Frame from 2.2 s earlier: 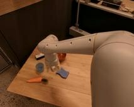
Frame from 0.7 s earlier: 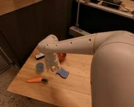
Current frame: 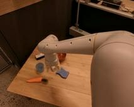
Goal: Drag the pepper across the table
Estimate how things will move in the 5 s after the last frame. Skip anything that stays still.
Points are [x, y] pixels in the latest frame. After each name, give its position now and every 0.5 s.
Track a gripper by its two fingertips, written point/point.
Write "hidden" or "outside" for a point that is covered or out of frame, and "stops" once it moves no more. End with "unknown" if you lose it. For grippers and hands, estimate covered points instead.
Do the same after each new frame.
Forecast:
robot's right gripper: [47, 71]/[60, 70] [47, 71]/[60, 69] [45, 72]/[58, 68] [44, 72]/[56, 67] [39, 75]/[49, 67] [38, 75]/[48, 67] [36, 76]/[45, 66] [31, 80]/[38, 67] [29, 83]/[33, 70] [28, 82]/[32, 70] [28, 84]/[31, 72]

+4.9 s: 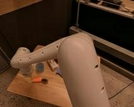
robot's right gripper: [28, 84]/[31, 71] [29, 86]/[31, 74] [28, 88]/[29, 75] [27, 88]/[28, 75] [26, 87]/[27, 75] [25, 85]/[26, 74] [26, 85]/[27, 74] [27, 86]/[29, 75] [28, 86]/[29, 76] [28, 82]/[28, 80] [28, 82]/[28, 80]

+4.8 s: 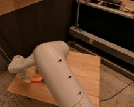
orange toy carrot: [37, 80] [37, 81] [36, 81] [34, 82] [31, 84] [26, 87] [22, 92] [17, 98] [14, 103] hidden hidden
robot's right gripper: [28, 82]/[28, 80] [27, 84]/[28, 79] [27, 85]/[27, 79] [25, 86]/[25, 81] [21, 90]/[21, 84] [15, 95]/[16, 89] [11, 101]/[11, 95] outside/[2, 104] outside outside [2, 104]/[2, 89]

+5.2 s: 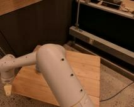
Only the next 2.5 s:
robot's right gripper: [5, 97]/[7, 83] [13, 88]/[15, 74] [17, 85]/[19, 70] [21, 82]/[23, 66] [22, 81]/[25, 65] [22, 80]/[25, 65]

